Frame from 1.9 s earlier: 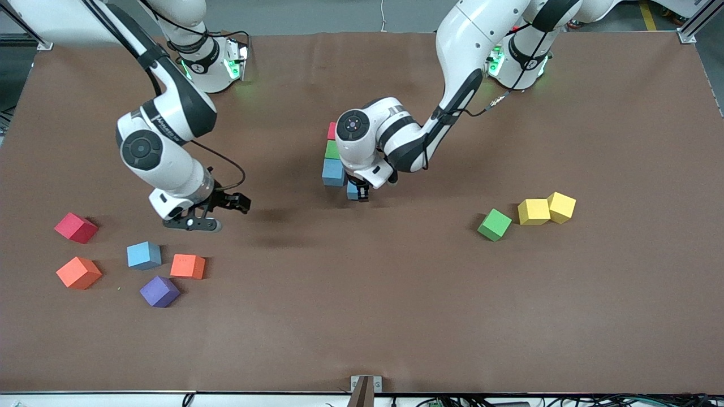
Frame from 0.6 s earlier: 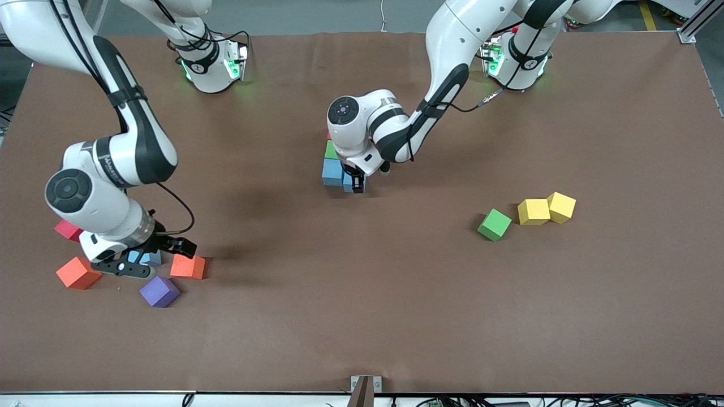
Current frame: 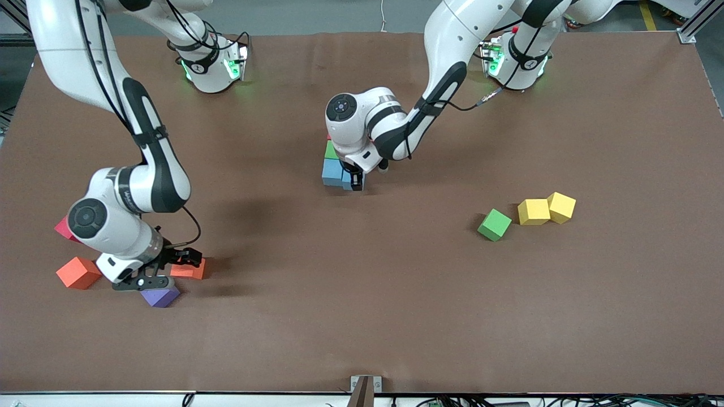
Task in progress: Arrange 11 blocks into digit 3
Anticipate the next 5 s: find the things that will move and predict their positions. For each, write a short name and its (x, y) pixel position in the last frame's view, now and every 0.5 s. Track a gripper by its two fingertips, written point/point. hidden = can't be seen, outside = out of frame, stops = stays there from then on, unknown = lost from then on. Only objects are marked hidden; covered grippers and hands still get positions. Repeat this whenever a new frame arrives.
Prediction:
orange cube: (188, 267) (188, 267) (188, 267) (201, 264) (235, 257) (271, 243) (310, 217) (334, 200) (334, 195) stops
robot's left gripper: (359, 187)/(359, 170) (358, 185)/(358, 168) (361, 184)/(361, 163) (361, 183)/(361, 157) (387, 186)/(388, 159) (437, 211)/(443, 182) (478, 231)/(490, 203) (494, 237)/(508, 212) (495, 237)/(509, 213) (491, 234)/(504, 213) (493, 234)/(500, 219)
robot's right gripper: (163, 266)/(195, 264) (164, 267)/(196, 263) (167, 265)/(198, 262) (174, 266)/(194, 264) (197, 268)/(217, 269) (270, 235)/(289, 238) (316, 210)/(336, 212) (322, 196)/(341, 197) (323, 191)/(341, 192) stops

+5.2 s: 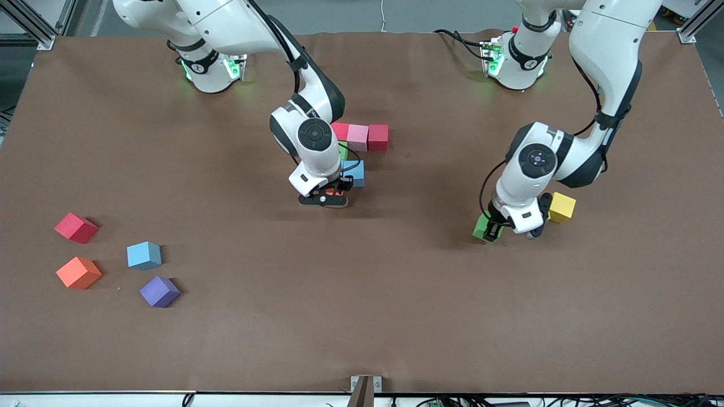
green cube: (489, 228) (445, 219) (404, 196) (392, 183) (382, 175) (379, 174) stops
purple cube: (159, 292) (159, 292) (159, 292) (159, 292) (159, 292) (160, 292) (160, 292) (161, 292) (170, 292) (214, 271) (269, 246)
robot's left gripper: (487, 236)/(493, 220) (447, 228)/(448, 210) (405, 202)/(404, 185) (392, 189)/(392, 172) (382, 181)/(382, 164) (379, 181)/(380, 165) (375, 183)/(377, 167) (374, 183)/(376, 167) (373, 182)/(375, 166) (380, 188)/(382, 162) (437, 214)/(435, 185)
robot's right gripper: (322, 191)/(339, 191) (317, 189)/(346, 189) (307, 196)/(337, 198) (212, 232)/(242, 242) (154, 257)/(184, 267) (146, 268)/(170, 283) (151, 273)/(173, 290) (150, 281)/(171, 298) (157, 287)/(171, 298) (201, 264)/(220, 271) (295, 229)/(314, 231)

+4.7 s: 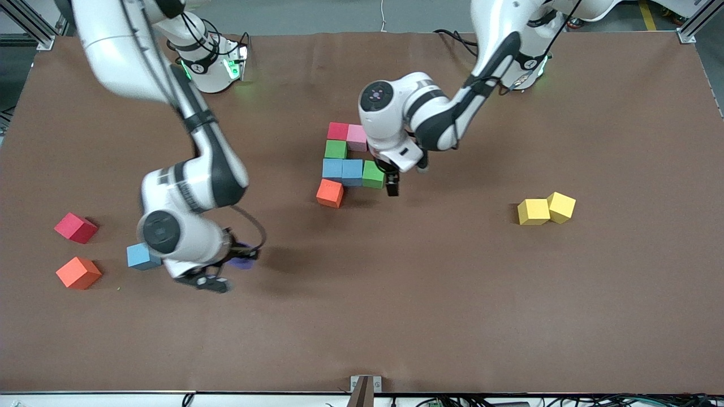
purple cube: (240, 257) (288, 239) (326, 225) (327, 223) (328, 221) (329, 219) (329, 216) stops
yellow cube: (534, 211) (534, 211) (534, 211) (534, 211) (534, 211) (525, 216) (511, 223) (497, 230) (460, 232) (409, 231) (385, 227)
robot's left gripper: (394, 193)/(395, 166) (463, 222)/(460, 192) (530, 228)/(528, 197) (546, 226)/(546, 198) (537, 222)/(538, 195) (542, 222)/(542, 198) (542, 223)/(541, 207) (520, 239)/(521, 222) (462, 246)/(464, 229) (411, 242)/(413, 225) (387, 234)/(389, 217)
robot's right gripper: (230, 250)/(250, 255) (314, 219)/(333, 220) (316, 219)/(334, 219) (315, 216)/(333, 216) (317, 215)/(334, 215) (318, 213)/(336, 213) (319, 212)/(337, 212) (321, 210)/(338, 209) stops

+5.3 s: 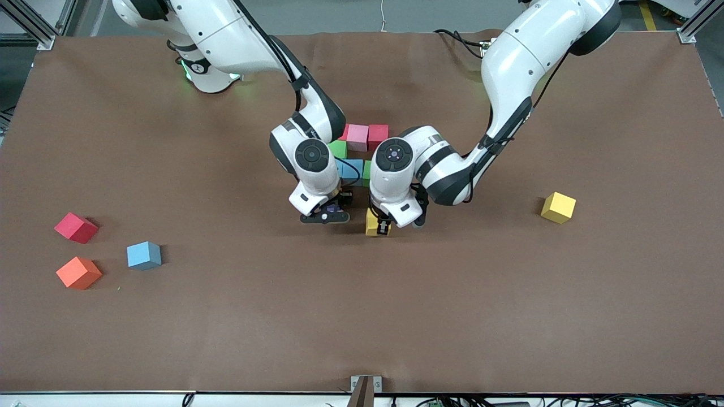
yellow cube: (378, 223) (378, 225) (375, 224) (371, 221) (366, 218) (361, 215) (356, 215) (353, 215) stops
robot's left gripper: (382, 231)/(385, 214) (383, 232)/(385, 216) (380, 231)/(383, 214) (378, 229)/(380, 212) (372, 223)/(374, 206) (365, 220)/(368, 204) (360, 221)/(362, 205) (357, 221)/(360, 206) (355, 220)/(358, 205) (354, 219)/(357, 203) (352, 223)/(358, 197)
robot's right gripper: (323, 207)/(340, 206) (312, 206)/(340, 204) (312, 206)/(341, 205) (313, 204)/(343, 203) (290, 202)/(322, 203) (188, 208)/(224, 212) (127, 201)/(170, 205) (88, 201)/(131, 205) (72, 189)/(116, 194) (59, 184)/(102, 190) (59, 181)/(103, 187)

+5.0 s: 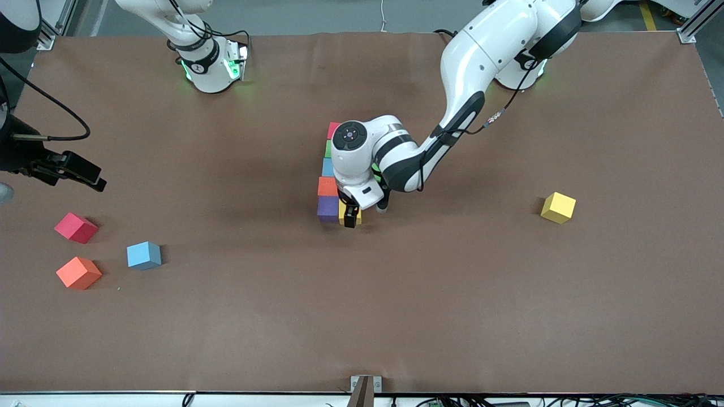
yellow cube: (560, 207) (560, 207) hidden hidden (560, 207) (560, 207) (560, 207) (560, 207) (559, 208) (559, 218) (527, 233)
robot's left gripper: (352, 223)/(358, 197) (398, 237)/(400, 207) (486, 240)/(486, 207) (550, 234)/(549, 202) (580, 235)/(582, 203) (581, 230)/(591, 201) (571, 222)/(581, 196) (565, 219)/(573, 194) (556, 222)/(561, 200) (569, 231)/(570, 214) (534, 250)/(533, 230)
robot's right gripper: (59, 181)/(103, 187) (62, 181)/(105, 186) (58, 172)/(102, 175) (61, 165)/(104, 168) (59, 166)/(102, 169) (41, 162)/(88, 162) (39, 157)/(86, 156) (30, 157)/(78, 156) stops

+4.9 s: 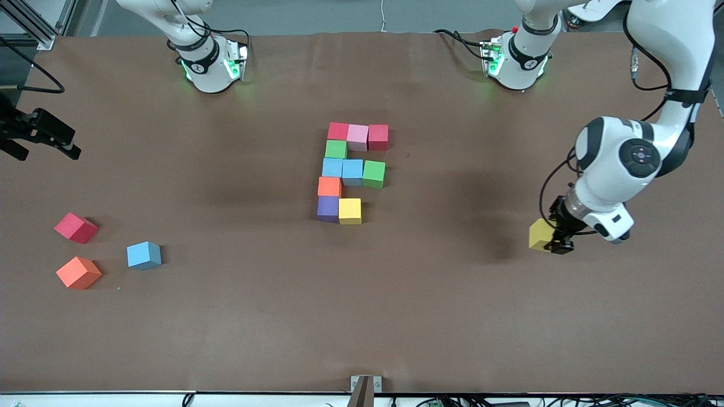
yellow cube: (545, 235) (460, 227) (396, 222) (379, 217) (377, 213) (370, 208) stops
robot's left gripper: (548, 249)/(547, 230) (457, 243)/(458, 223) (395, 233)/(394, 215) (377, 226)/(376, 208) (378, 222)/(378, 205) (372, 216)/(372, 199) (373, 217)/(373, 200) (374, 227)/(374, 200) (383, 228)/(382, 198) (469, 268)/(463, 233) (558, 273)/(559, 235)

